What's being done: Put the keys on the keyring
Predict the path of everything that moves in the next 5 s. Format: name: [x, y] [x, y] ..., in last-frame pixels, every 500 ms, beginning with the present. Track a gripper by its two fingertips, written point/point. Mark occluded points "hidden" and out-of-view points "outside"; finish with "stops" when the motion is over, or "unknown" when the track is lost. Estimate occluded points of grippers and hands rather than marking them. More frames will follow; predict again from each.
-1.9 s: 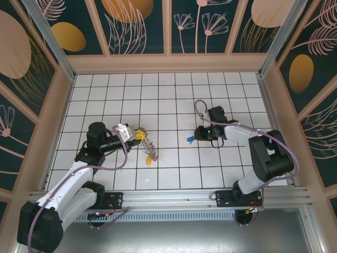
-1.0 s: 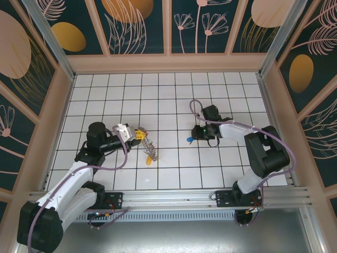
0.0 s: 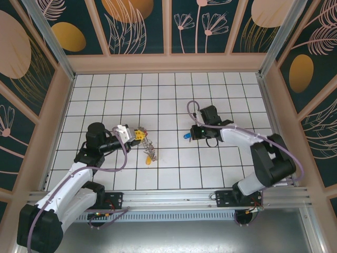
key with blue tag: [188, 137] [172, 134] [154, 136] [150, 135] [148, 134] [148, 133] [147, 133] [148, 131] [149, 131] [151, 136] [154, 140]
robot's left gripper: [144, 135]/[145, 135] [146, 137]/[146, 137] [146, 136]/[146, 136] [146, 135]/[146, 135] [146, 134]/[146, 134] [145, 131]/[145, 131] [144, 131]/[144, 131] [142, 128]/[143, 128] [143, 129]/[143, 130] [145, 135]/[145, 135] [146, 136]/[146, 137]
robot's right gripper: [192, 133]/[192, 133] [172, 132]/[173, 132] [153, 138]/[153, 138] [150, 136]/[150, 136] [147, 131]/[147, 131] [149, 131]/[149, 131] [148, 130]/[148, 130] [148, 126]/[150, 124] [153, 130]/[155, 125] [153, 138]/[153, 131] [150, 139]/[149, 135]

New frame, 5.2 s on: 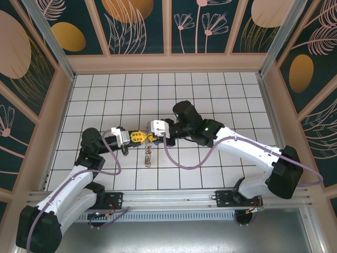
robot's right gripper: [149, 138]/[149, 136] [151, 137]/[151, 137] [152, 138]/[152, 138] [150, 139]/[150, 139] [149, 140]/[149, 140] [149, 139]/[149, 139] [150, 139]/[150, 139] [152, 139]/[152, 136] [152, 138]/[152, 138] [151, 139]/[152, 138] [156, 137]/[156, 132]

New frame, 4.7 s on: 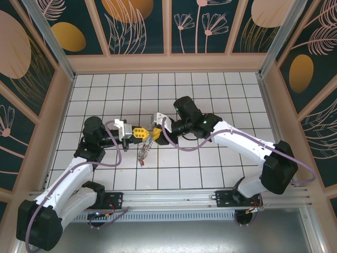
large metal keyring with yellow and red tagged keys: [147, 142] [151, 145] [151, 144] [150, 143] [151, 144] [154, 146] [163, 146] [168, 143] [171, 143] stops
key with blue tag: [150, 139] [154, 140] [155, 140] [156, 139] [157, 141] [160, 141] [166, 139] [171, 138] [173, 137] stops
robot's left gripper: [149, 134]/[149, 134] [150, 135]/[150, 136] [150, 135]/[150, 135] [150, 133]/[150, 134] [149, 135]/[149, 136] [154, 137]/[154, 138] [163, 138]/[163, 140] [168, 136]/[168, 136] stops
robot's right gripper: [153, 140]/[153, 136] [155, 136]/[155, 131] [152, 139]/[152, 135] [151, 136]/[151, 136] [154, 137]/[154, 137] [156, 137]/[156, 137] [162, 138]/[162, 138] [168, 135]/[168, 133] [172, 134]/[172, 130] [175, 133]/[175, 129] [172, 133]/[172, 128]

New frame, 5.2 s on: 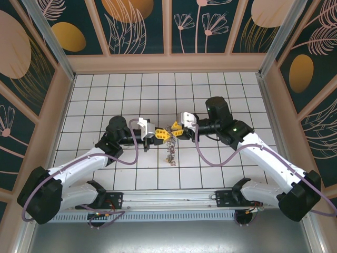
large metal keyring with yellow and red tagged keys: [171, 143] [171, 144] [171, 144] [170, 145] [169, 146] [169, 147] [169, 148] [168, 150] [170, 150] [172, 149] [171, 146]
robot's right gripper: [172, 133]/[172, 129] [176, 137]/[176, 132] [172, 140]/[172, 133] [172, 137]/[172, 136] [172, 138]/[172, 138] [171, 138]/[171, 138] [173, 143]/[173, 140] [172, 141]/[172, 141] [173, 140]/[173, 139] [174, 143]/[173, 137] [173, 139]/[173, 139]

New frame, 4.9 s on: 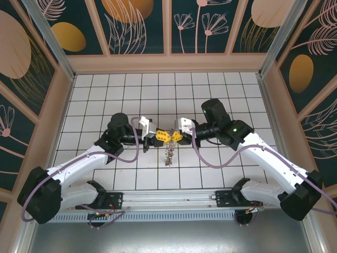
robot's right gripper: [173, 139]/[173, 139] [174, 138]/[174, 138] [172, 137]/[172, 137] [169, 138]/[169, 138] [171, 140]/[172, 137] [176, 145]/[176, 136] [172, 151]/[172, 143] [170, 146]/[171, 143] [175, 143]/[175, 143] [174, 136]/[174, 136] [180, 131]/[180, 131]

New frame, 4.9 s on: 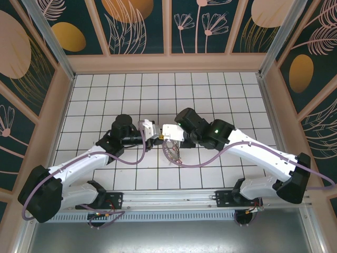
large metal keyring with yellow and red tagged keys: [173, 147] [177, 138] [168, 127] [158, 120] [114, 143] [142, 140] [166, 136] [176, 135] [183, 134] stops
key with blue tag: hidden hidden [171, 107] [153, 104] hidden hidden hidden hidden hidden hidden hidden
robot's left gripper: [169, 136]/[169, 137] [169, 132]/[170, 137] [128, 107]/[145, 116] [84, 109]/[105, 105] [81, 108]/[101, 103] [87, 112]/[106, 109] [91, 113]/[109, 111] [94, 116]/[111, 113] [93, 124]/[109, 119] [89, 125]/[106, 119] [86, 125]/[104, 119]
robot's right gripper: [180, 133]/[180, 132] [184, 119]/[184, 119] [177, 99]/[177, 99] [155, 97]/[155, 97] [122, 123]/[122, 123] [151, 133]/[151, 133] [187, 126]/[187, 126] [201, 128]/[201, 128] [207, 129]/[208, 128] [212, 129]/[214, 125] [219, 111]/[237, 100]

